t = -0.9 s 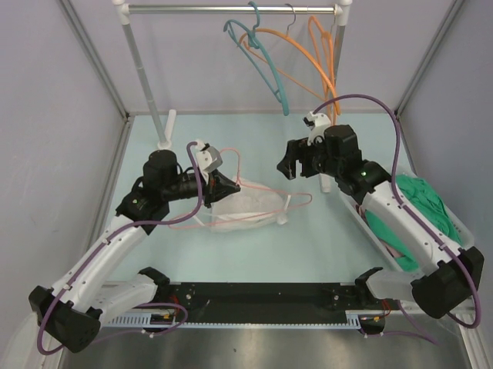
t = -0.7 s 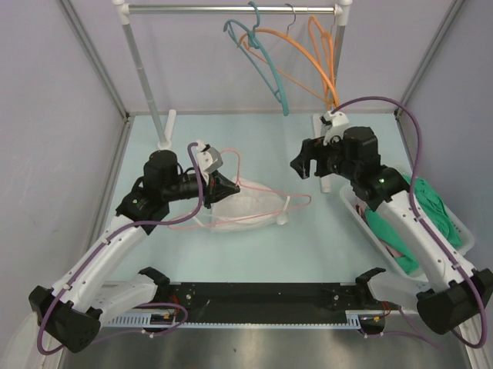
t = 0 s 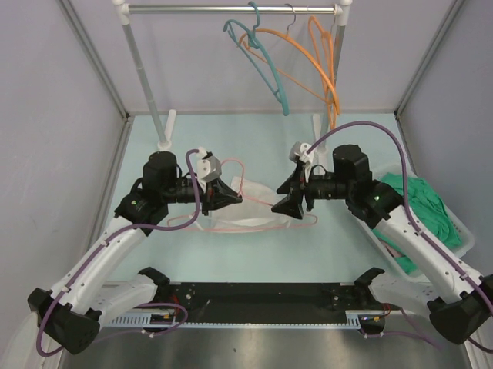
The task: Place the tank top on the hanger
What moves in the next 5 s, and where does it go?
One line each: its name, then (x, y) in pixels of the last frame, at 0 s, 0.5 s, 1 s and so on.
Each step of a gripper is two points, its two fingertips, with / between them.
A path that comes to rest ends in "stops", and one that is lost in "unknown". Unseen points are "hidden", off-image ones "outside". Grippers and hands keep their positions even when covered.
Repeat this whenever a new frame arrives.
pink wire hanger: (242, 208) (243, 209) (255, 197) (254, 187) (239, 181) (231, 183) (227, 182) (223, 173) (216, 146) (210, 94) (210, 54)
white tank top: (246, 207) (246, 211) (248, 211) (246, 211) (239, 208) (236, 206) (234, 204) (231, 201) (225, 188) (212, 157) (208, 126)
robot's left gripper: (242, 199)/(242, 199) (243, 200)/(243, 202) (231, 180)/(243, 204) (211, 168)/(230, 180) (229, 180)/(243, 181) (235, 178)/(243, 177) (238, 179)/(242, 178) (241, 175)/(241, 175) (230, 143)/(230, 143) (224, 84)/(224, 84) (225, 47)/(225, 47)
robot's right gripper: (272, 208)/(277, 192) (264, 215)/(264, 215) (271, 203)/(271, 203) (269, 193)/(269, 193) (247, 190)/(247, 190) (240, 194)/(240, 194) (237, 189)/(237, 189) (235, 189)/(235, 189) (225, 197)/(250, 179) (249, 192)/(276, 175) (256, 199)/(283, 184)

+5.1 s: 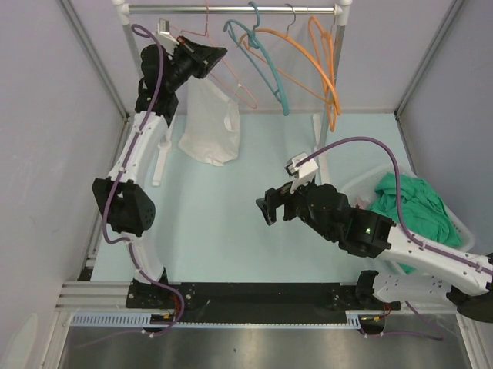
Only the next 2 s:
pink wire hanger: (211, 52) (212, 64) (212, 67) stops
robot's left gripper: (225, 49)/(225, 49) (225, 61)/(225, 60) (209, 83)/(220, 69) (177, 134)/(201, 133) (169, 168)/(196, 171)
robot's right gripper: (257, 200)/(284, 185) (259, 201)/(285, 186) (261, 197)/(288, 184) (294, 181)/(320, 176) (320, 176)/(347, 175)

